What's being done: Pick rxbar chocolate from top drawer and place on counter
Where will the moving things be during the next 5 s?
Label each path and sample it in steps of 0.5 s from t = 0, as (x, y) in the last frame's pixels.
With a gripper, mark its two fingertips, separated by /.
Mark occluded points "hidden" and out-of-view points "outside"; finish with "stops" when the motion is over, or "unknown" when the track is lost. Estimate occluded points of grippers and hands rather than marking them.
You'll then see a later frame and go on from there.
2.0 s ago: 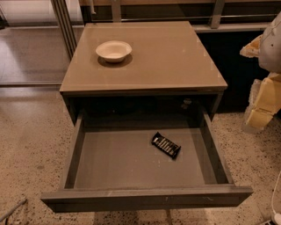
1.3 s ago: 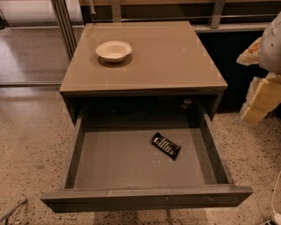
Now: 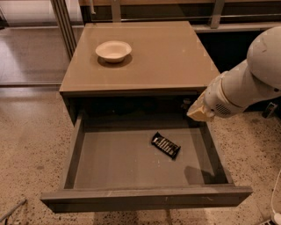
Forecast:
robot gripper with yellow fingers: (187, 115)/(189, 110) (186, 118)/(189, 113) (186, 127)/(188, 123) (180, 134)/(183, 130) (175, 141)/(180, 132) (170, 146)/(179, 131) (165, 152)/(178, 131) (162, 155)/(177, 131) (159, 156)/(175, 132) (158, 157)/(174, 133) (159, 155)/(172, 135)

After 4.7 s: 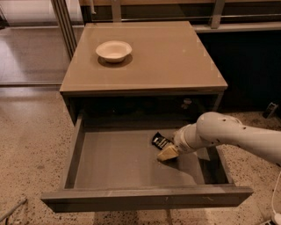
black rxbar chocolate bar: (166, 145) (166, 145) (166, 145) (163, 147) (161, 143) (160, 135) (159, 123) (159, 112) (160, 97) (159, 86) (157, 77)
robot gripper with yellow fingers: (158, 158)/(173, 134) (160, 154)/(171, 136) (162, 150)/(169, 139) (158, 152)/(166, 141) (158, 149)/(164, 137) (157, 141)/(160, 127) (156, 129)/(159, 113) (156, 119)/(158, 102) (157, 105)/(160, 88) (156, 93)/(160, 77) (154, 83)/(158, 68)

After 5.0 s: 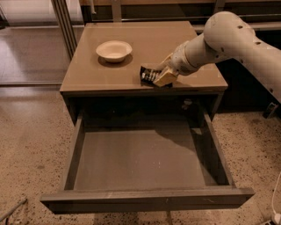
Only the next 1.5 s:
black rxbar chocolate bar: (157, 77) (156, 72) (156, 70) (156, 70)
robot gripper with yellow fingers: (154, 83)/(158, 68) (153, 77)/(158, 63) (153, 75)/(158, 61) (153, 75)/(158, 61)

